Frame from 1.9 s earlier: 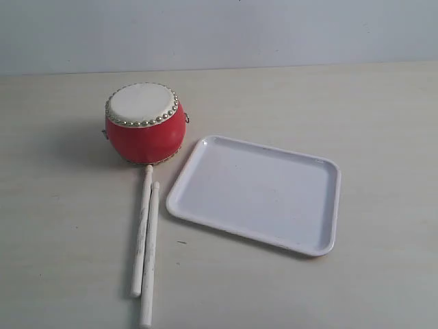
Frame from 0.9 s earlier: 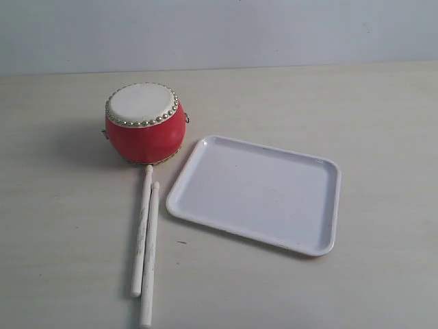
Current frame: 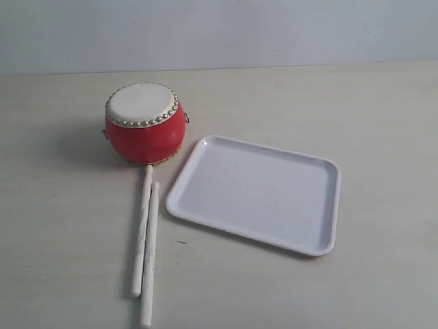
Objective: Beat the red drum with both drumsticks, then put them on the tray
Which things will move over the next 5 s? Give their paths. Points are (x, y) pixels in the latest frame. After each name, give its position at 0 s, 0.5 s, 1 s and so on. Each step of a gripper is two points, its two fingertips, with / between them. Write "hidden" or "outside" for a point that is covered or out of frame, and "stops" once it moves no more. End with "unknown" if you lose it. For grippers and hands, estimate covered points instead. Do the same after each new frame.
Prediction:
robot's left gripper: outside outside (5, 91)/(5, 91) (43, 144)/(44, 144) (102, 201)/(120, 205) (115, 230)/(146, 240) (120, 229)/(142, 232) (131, 245)/(148, 246) (134, 243)/(151, 244) (141, 233)/(158, 234) (138, 244)/(155, 246)

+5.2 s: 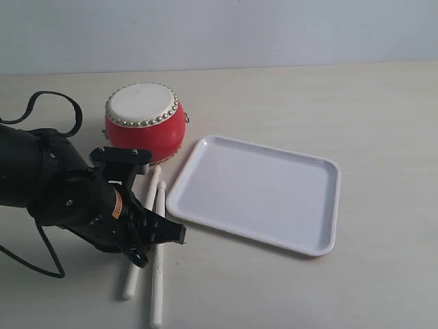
white drumstick: (143, 232) (141, 209) (138, 186) (137, 172) hidden hidden hidden hidden hidden hidden hidden
robot's left gripper: (138, 244)/(155, 246) (140, 243)/(152, 245) (134, 218)/(146, 221) (119, 155)/(132, 159) (61, 82)/(76, 87) outside outside outside outside outside outside
robot's right gripper: outside outside outside outside outside outside outside outside (290, 96)/(290, 96) (179, 201)/(179, 201) (146, 225)/(147, 225)

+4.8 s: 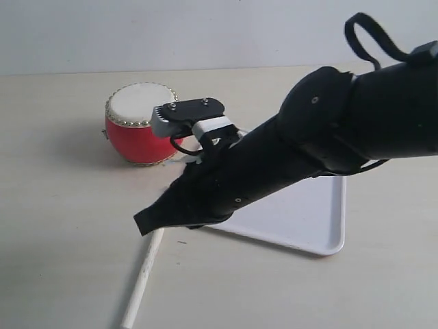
white drumstick: (151, 256) (151, 256) (151, 256) (147, 256) (145, 248) (144, 244) (154, 238) (157, 218) (150, 175) (179, 102) (221, 64)
robot's left gripper: outside outside outside outside outside outside outside outside outside outside (9, 113)/(25, 121)
robot's right gripper: (163, 220)/(164, 220) (130, 249)/(156, 241) (143, 260)/(173, 254) (133, 248)/(162, 245) (161, 235)/(180, 231) (135, 235)/(155, 233) (152, 251)/(170, 245) (157, 254)/(168, 248) (134, 191)/(145, 184) (170, 90)/(181, 80) (219, 58)/(226, 45)

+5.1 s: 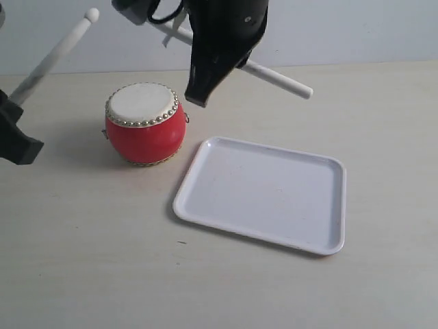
white drumstick: (24, 90) (22, 98) (45, 106) (45, 114) hidden (58, 86) (58, 108) (57, 126) (61, 128) (65, 128) (61, 124)
white drumstick: (229, 57) (219, 80) hidden (211, 62) (210, 59) (215, 68) hidden (207, 112) (205, 114) (209, 110) (211, 107)
robot's left gripper: outside/(15, 114) outside/(9, 120) (29, 111)/(39, 122) (28, 117)/(37, 127) (34, 56)/(35, 71) (41, 74)/(42, 88) (40, 114)/(48, 125) (47, 127)/(57, 135) (52, 136)/(62, 143) (55, 133)/(66, 140) (46, 131)/(56, 138)
robot's right gripper: (223, 67)/(229, 54) (218, 88)/(220, 76) (222, 76)/(219, 65) (218, 63)/(214, 52) (216, 59)/(211, 49) (223, 73)/(220, 62) (225, 99)/(225, 88) (216, 119)/(220, 109) (211, 131)/(217, 122) (216, 120)/(220, 110) (219, 118)/(221, 108)

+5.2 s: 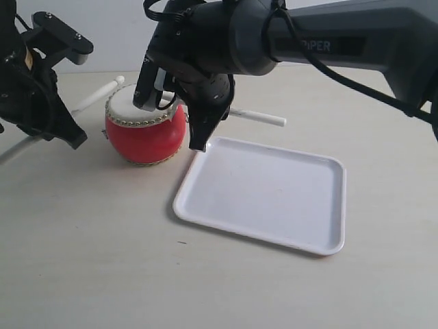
white drumstick: (60, 121) (68, 143) (54, 108) (57, 125) (59, 143) (57, 142) (57, 120) (93, 114) (190, 81) (230, 96) (245, 126)
white drumstick: (210, 107) (214, 100) (218, 111) (216, 100) (215, 90) (210, 99) (204, 120) (215, 68) (272, 77) (268, 87) (266, 111)
robot's left gripper: (47, 127)/(57, 135) (55, 150)/(64, 157) (39, 122)/(50, 130) (52, 165)/(61, 173) (31, 132)/(42, 140) (47, 158)/(56, 165) (28, 131)/(38, 140) (84, 129)/(94, 136) (190, 104)/(201, 108) (244, 123)/(255, 122) (247, 154)/(257, 154)
robot's right gripper: (218, 115)/(221, 105) (222, 109)/(224, 99) (227, 119)/(230, 109) (217, 95)/(221, 84) (226, 138)/(229, 128) (218, 100)/(221, 90) (220, 146)/(223, 137) (222, 80)/(228, 70) (268, 89)/(276, 83) (262, 94)/(271, 88) (261, 129)/(269, 124)

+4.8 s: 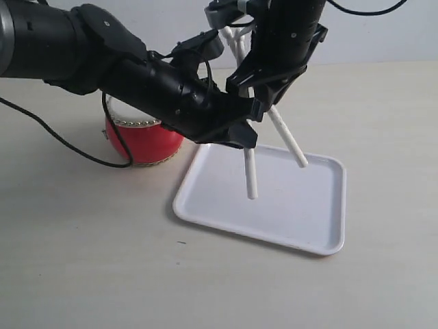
white drumstick: (246, 115) (244, 143) (247, 163) (248, 182) (248, 186) (248, 196) (246, 199) (242, 200) (239, 199) (235, 197) (233, 196)
white drumstick: (266, 98) (268, 132) (270, 147) (269, 165) (268, 169) (264, 182) (264, 185) (264, 185) (267, 180) (272, 174) (274, 170)
white rectangular tray: (261, 195) (261, 195) (261, 198) (257, 210) stops
robot's left gripper: (249, 142)/(259, 142) (250, 164)/(259, 163) (253, 181)/(262, 179) (252, 198)/(261, 196) (252, 198)/(261, 196) (246, 201)/(265, 198) (246, 202)/(268, 198) (244, 166)/(266, 160) (229, 31)/(232, 29) outside outside
robot's right gripper: (260, 111)/(268, 105) (264, 142)/(271, 136) (264, 158)/(271, 152) (259, 176)/(266, 171) (258, 177)/(265, 172) (252, 178)/(263, 170) (250, 178)/(260, 170) (236, 136)/(248, 130) (211, 19)/(211, 19) outside outside

